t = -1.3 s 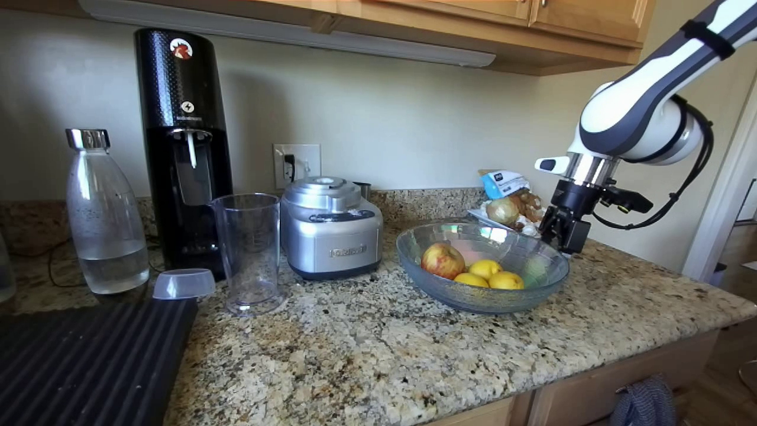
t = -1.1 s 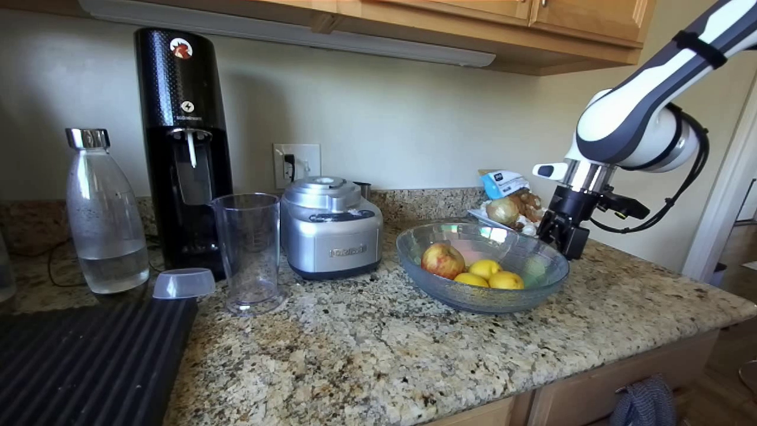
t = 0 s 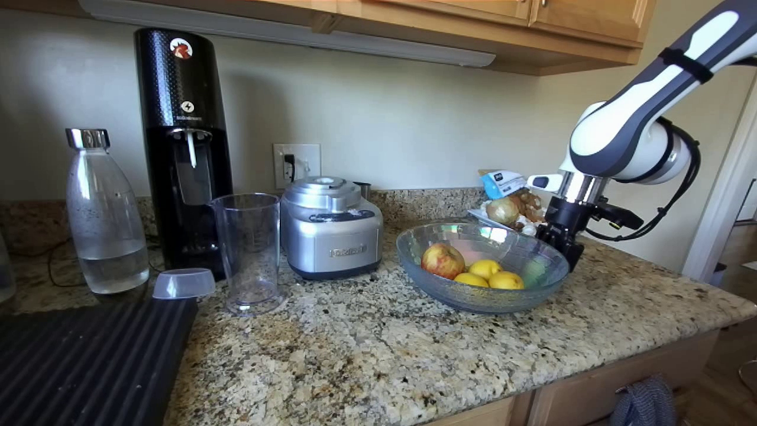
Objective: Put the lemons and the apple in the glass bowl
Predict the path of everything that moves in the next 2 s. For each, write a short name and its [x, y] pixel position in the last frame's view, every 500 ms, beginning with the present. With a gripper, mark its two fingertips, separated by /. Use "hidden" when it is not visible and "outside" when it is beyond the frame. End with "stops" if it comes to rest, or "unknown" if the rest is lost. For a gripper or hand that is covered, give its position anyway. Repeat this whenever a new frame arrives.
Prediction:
yellow-green apple: [542, 266] [541, 253] [536, 219] [516, 205] [516, 243]
gripper: [537, 274]/[549, 286] [534, 259]/[548, 272] [527, 219]/[542, 234] [503, 202]/[521, 219] [491, 237]/[514, 257]

